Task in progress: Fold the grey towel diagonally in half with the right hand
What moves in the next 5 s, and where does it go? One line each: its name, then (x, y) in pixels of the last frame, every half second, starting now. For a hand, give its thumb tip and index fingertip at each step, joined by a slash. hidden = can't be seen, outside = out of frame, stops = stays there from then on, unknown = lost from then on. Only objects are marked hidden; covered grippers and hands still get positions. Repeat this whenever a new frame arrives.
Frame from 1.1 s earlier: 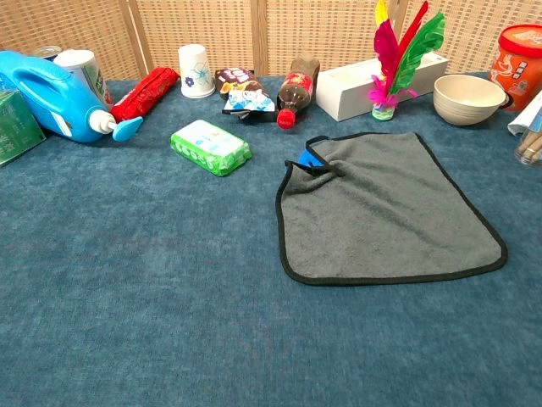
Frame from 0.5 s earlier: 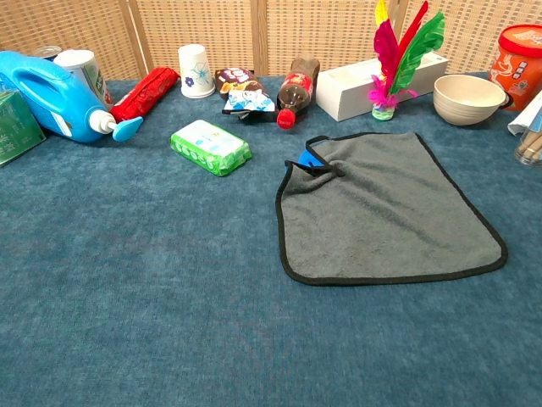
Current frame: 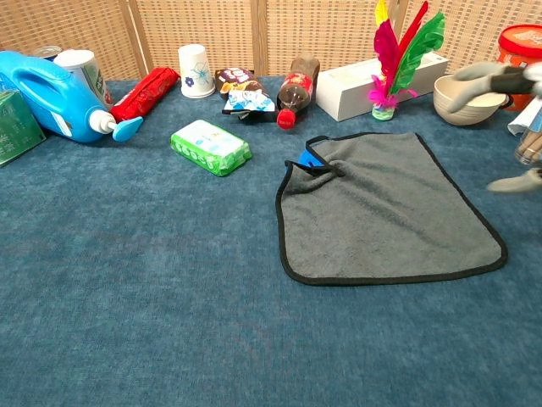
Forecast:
grey and blue towel: (384, 212) (384, 212) (384, 212) (384, 212) (384, 212) (384, 211) (387, 212) (390, 214) (394, 218) (399, 220) (404, 223)
right robot hand: (489, 187)/(451, 110) (382, 192)/(350, 137) (352, 189)/(325, 141) (332, 190)/(309, 147) (320, 181)/(315, 165) (318, 172)/(328, 165) (338, 169)/(351, 163) (360, 173)/(377, 168) (380, 202)/(401, 197) (411, 224)/(434, 217) (445, 235)/(467, 226)

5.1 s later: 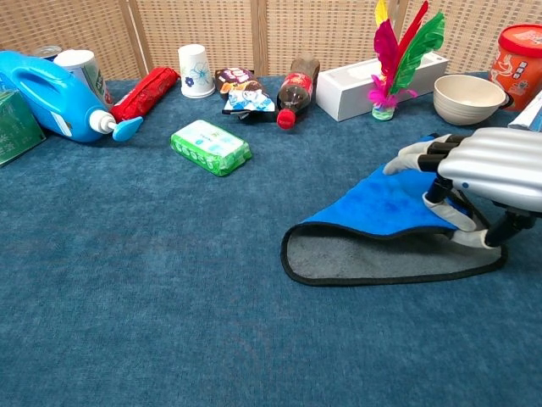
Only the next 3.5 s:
grey and blue towel: (405, 223) (409, 225) (414, 226) (417, 226) (414, 226) stops
right robot hand: (451, 237)/(474, 228) (479, 245)/(502, 235) (507, 248)/(527, 239) (522, 245)/(536, 238) (537, 246)/(493, 216) (540, 241)/(489, 187) (540, 204)/(503, 133) outside

